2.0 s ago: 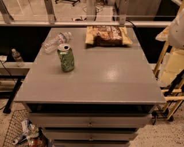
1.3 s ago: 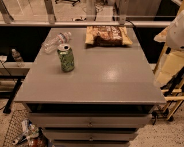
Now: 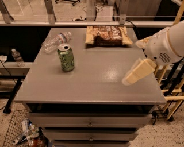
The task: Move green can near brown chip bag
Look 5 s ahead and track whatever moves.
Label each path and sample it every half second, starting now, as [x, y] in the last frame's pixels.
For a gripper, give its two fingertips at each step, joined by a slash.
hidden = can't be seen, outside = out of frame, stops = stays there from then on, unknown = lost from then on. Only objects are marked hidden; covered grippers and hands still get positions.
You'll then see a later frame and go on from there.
robot gripper: [124, 82]/[136, 43] [105, 84]/[125, 50] [87, 83]/[114, 55] [87, 79]/[115, 52] [82, 79]/[111, 53] [74, 80]/[104, 55] [62, 78]/[94, 54] [53, 77]/[85, 54] [47, 76]/[80, 55] [48, 73]/[78, 54] [53, 69]/[79, 54]

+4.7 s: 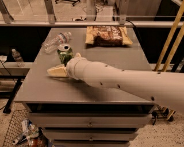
green soda can: [66, 58] [69, 56] [73, 54] [80, 53] [96, 51] [106, 49] [107, 47] [107, 44] [107, 43] [109, 42] [109, 42]
robot gripper: [48, 71]/[78, 54] [55, 68]/[80, 54] [61, 64]/[82, 53] [71, 60]/[89, 53] [87, 58]/[104, 51] [97, 56]/[114, 51] [98, 53]/[115, 48] [98, 50]/[115, 46] [99, 48]/[115, 44] [101, 47]/[116, 43] [101, 46]/[116, 43]

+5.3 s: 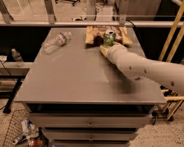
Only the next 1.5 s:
robot gripper: [101, 46]/[116, 43] [96, 48]/[120, 42] [97, 50]/[127, 41] [100, 51]/[134, 40]

